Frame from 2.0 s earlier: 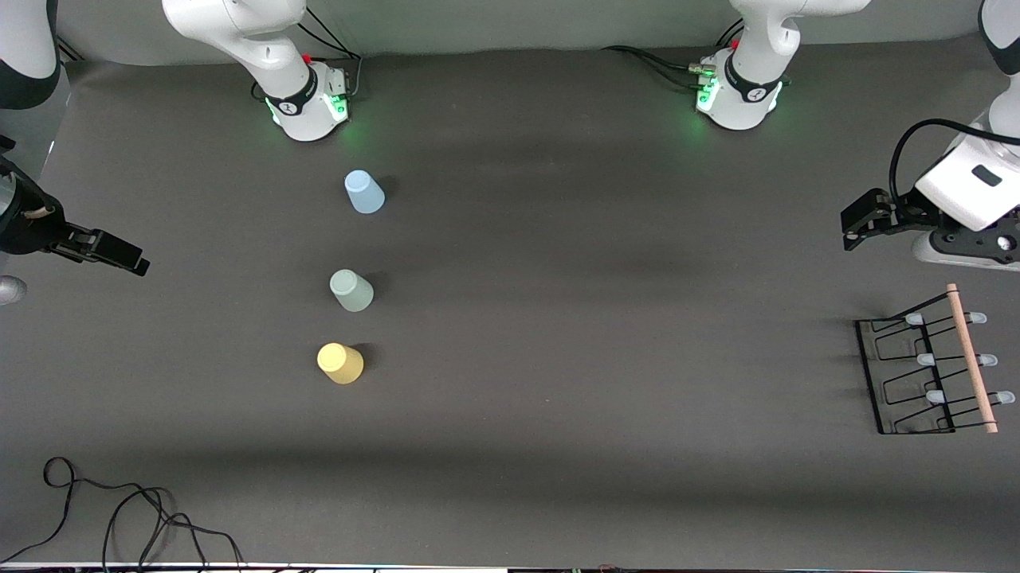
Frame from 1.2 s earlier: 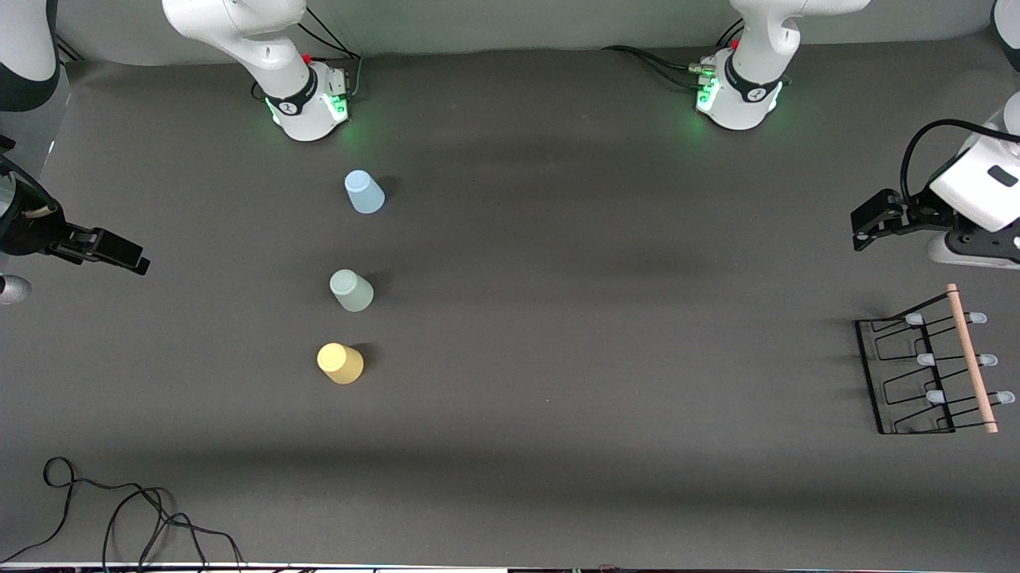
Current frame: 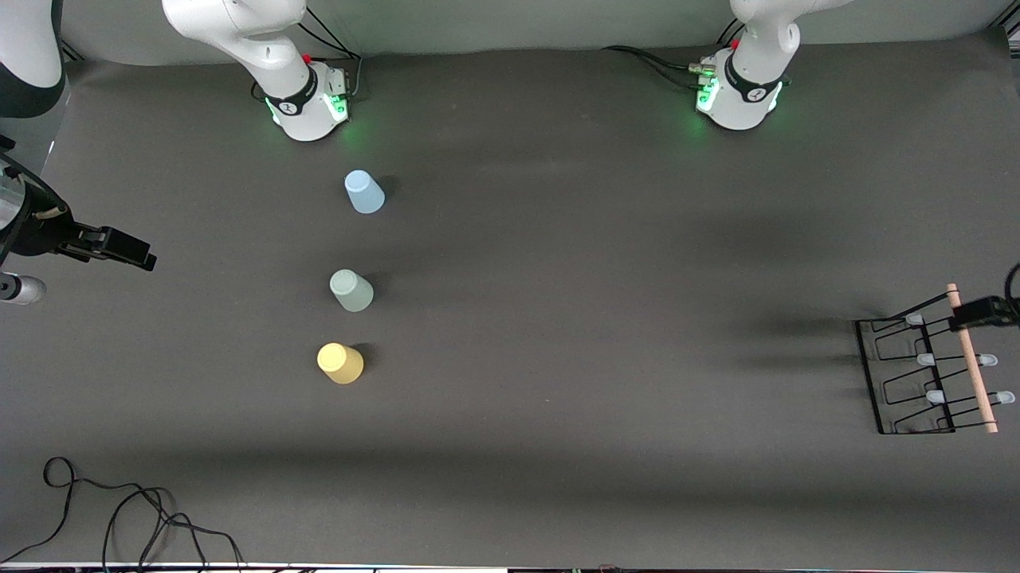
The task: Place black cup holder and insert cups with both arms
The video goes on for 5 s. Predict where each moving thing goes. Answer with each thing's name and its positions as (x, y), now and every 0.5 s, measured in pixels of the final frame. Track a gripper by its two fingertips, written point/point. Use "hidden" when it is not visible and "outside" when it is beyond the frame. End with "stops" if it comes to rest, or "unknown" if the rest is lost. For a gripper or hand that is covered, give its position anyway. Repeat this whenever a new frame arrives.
black wire cup holder with wooden handle: (931, 366) (931, 366) (931, 366) (932, 367) (947, 381) (877, 385) (811, 366) (752, 341) (693, 316) (651, 301) (602, 289)
robot's left gripper: (961, 316)/outside (958, 323)/(1015, 325) (951, 329)/(997, 332) (964, 335)/(976, 336) (984, 343)/(995, 345) (916, 354)/(926, 355) (803, 324)/(814, 324) (725, 299)/(735, 299) (699, 286)/(708, 286) (661, 271)/(670, 271) (600, 253)/(608, 252)

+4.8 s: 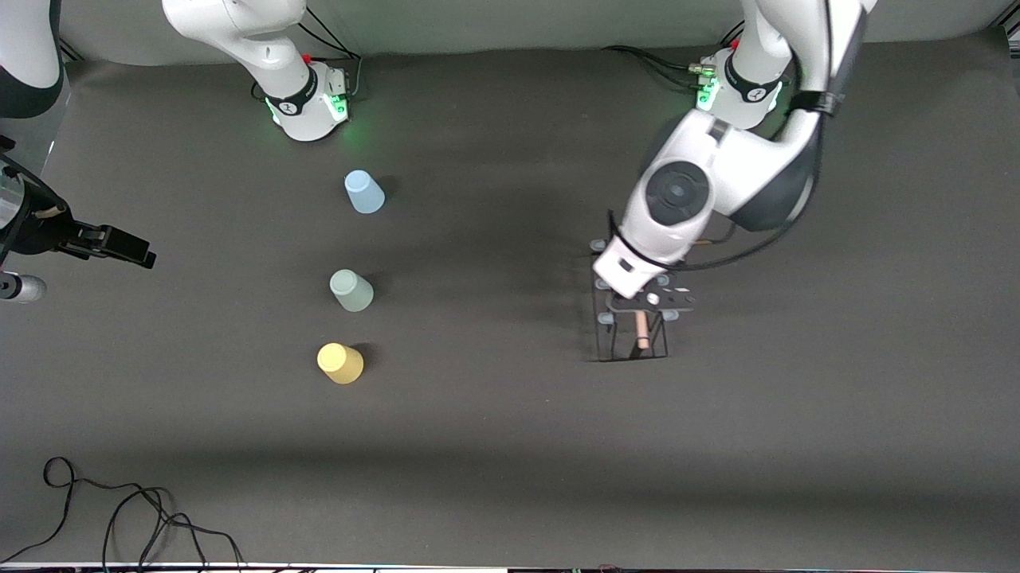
black wire cup holder with wooden handle: (633, 296) (567, 281) (514, 269) stops
robot's left gripper: (634, 266)/(642, 265) (562, 243)/(570, 243) (511, 234)/(519, 234) (504, 238)/(512, 237) (484, 241)/(517, 240) (579, 259)/(633, 257) (777, 285)/(842, 284) (869, 271)/(941, 269) (869, 245)/(940, 243) (860, 237)/(928, 240) (877, 242)/(947, 244)
robot's right gripper: (93, 254)/(151, 262) (92, 253)/(150, 262) (91, 254)/(150, 262) (88, 254)/(146, 262) (88, 254)/(146, 262) (88, 254)/(146, 262) (88, 254)/(146, 262) (102, 253)/(161, 259) (201, 271)/(255, 276) (272, 287)/(317, 293) (298, 283)/(339, 290)

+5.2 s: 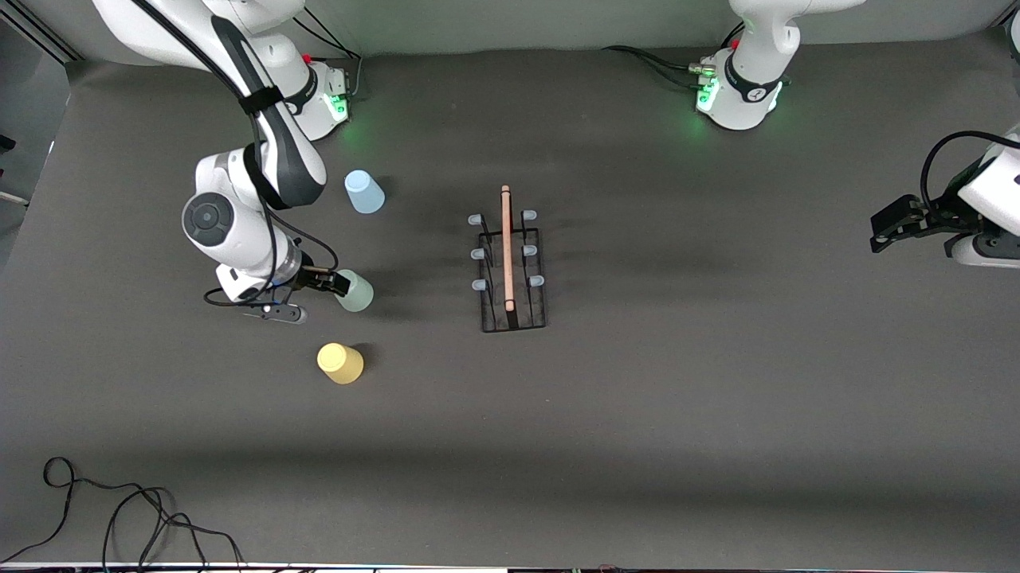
pale green cup: (351, 290) (351, 290) (353, 291) (350, 288) (393, 259) (429, 243) (459, 234) (476, 230) stops
robot's right gripper: (301, 285)/(341, 292) (318, 288)/(356, 297) (331, 285)/(368, 292) (335, 283)/(363, 288) (368, 251)/(397, 261) (431, 216)/(459, 228) (457, 213)/(485, 225) (460, 221)/(489, 234) (465, 221)/(497, 235) (415, 216)/(452, 232) (309, 284)/(353, 298)

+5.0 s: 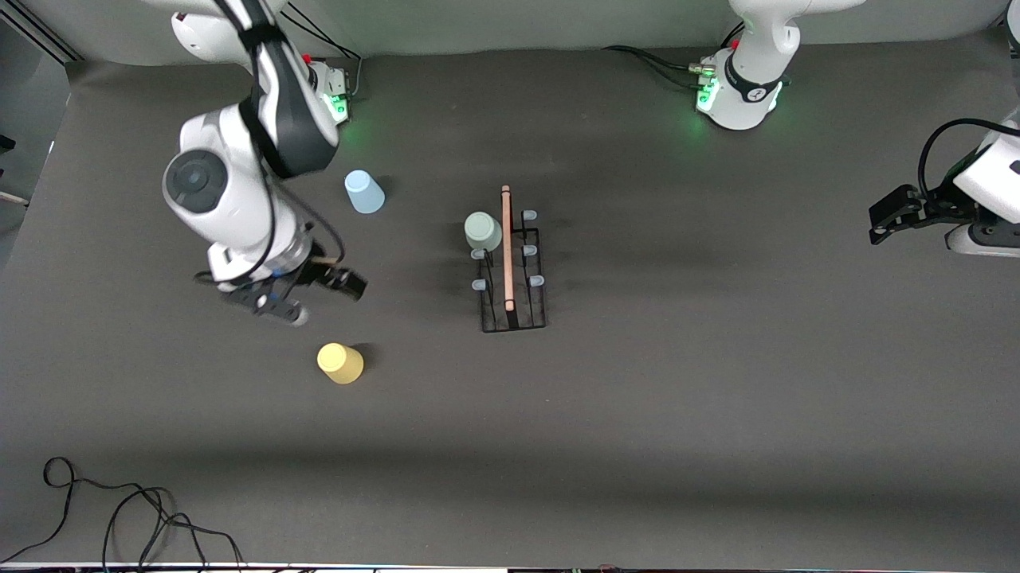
yellow cup: (339, 363) (339, 363) (339, 363) (339, 363) (347, 361) (358, 343) (409, 312) (456, 292) (470, 292) (481, 296) (484, 291)
robot's right gripper: (313, 280)/(357, 294) (286, 336)/(329, 347) (293, 352)/(334, 364) (307, 363)/(347, 374) (328, 358)/(363, 367) (333, 346)/(362, 353) (404, 296)/(433, 308) (447, 273)/(475, 288) (458, 280)/(485, 296) (450, 282)/(488, 303) (327, 267)/(378, 285)

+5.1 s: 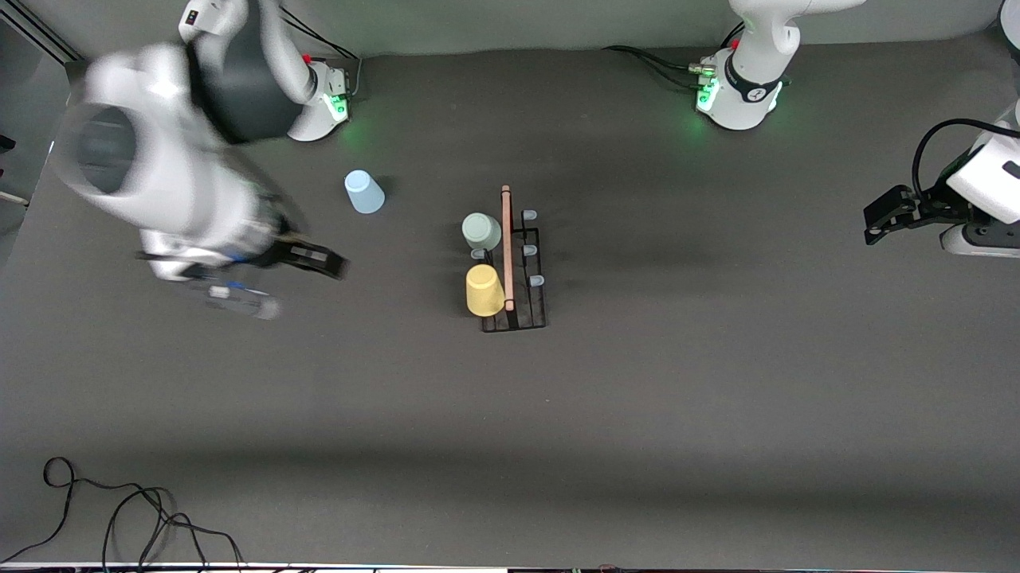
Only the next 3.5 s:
robot's right gripper: (285, 257)/(338, 273) (111, 224)/(167, 233) (101, 224)/(159, 232) (104, 224)/(162, 233) (120, 234)/(177, 241) (105, 235)/(165, 236) (99, 236)/(158, 237) (99, 242)/(157, 242)

